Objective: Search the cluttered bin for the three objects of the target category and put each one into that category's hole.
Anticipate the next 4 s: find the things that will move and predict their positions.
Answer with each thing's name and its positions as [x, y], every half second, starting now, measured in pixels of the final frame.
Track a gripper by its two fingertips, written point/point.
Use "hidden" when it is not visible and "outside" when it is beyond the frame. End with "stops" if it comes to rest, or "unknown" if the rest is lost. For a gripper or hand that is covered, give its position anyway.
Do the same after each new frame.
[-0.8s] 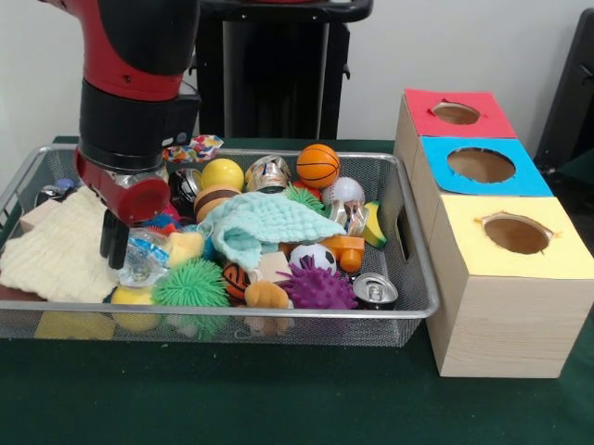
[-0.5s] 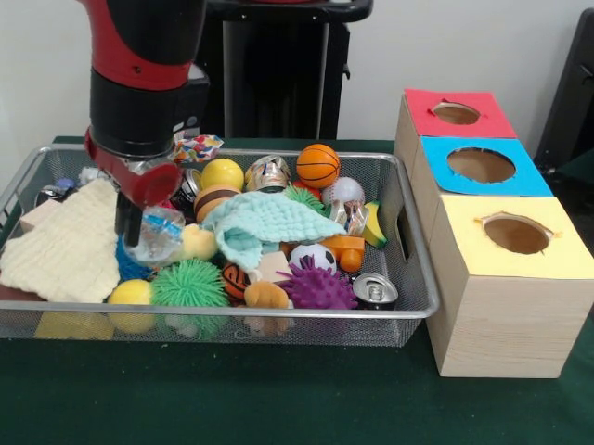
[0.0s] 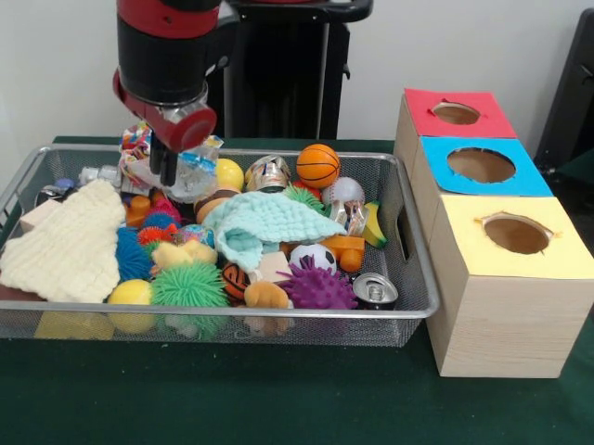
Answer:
crushed clear plastic bottle: [188, 172] [179, 143] [192, 128] [232, 132] [270, 136] [312, 132] [368, 118] [423, 121] [459, 140]
gripper: [155, 176]/[153, 174] [140, 141]/[140, 141] [156, 125]/[156, 125] [195, 126]/[195, 126] [229, 131]/[229, 131] [274, 127]/[274, 127] [332, 106]/[332, 106] [389, 108]/[389, 108] [427, 135]/[427, 135]

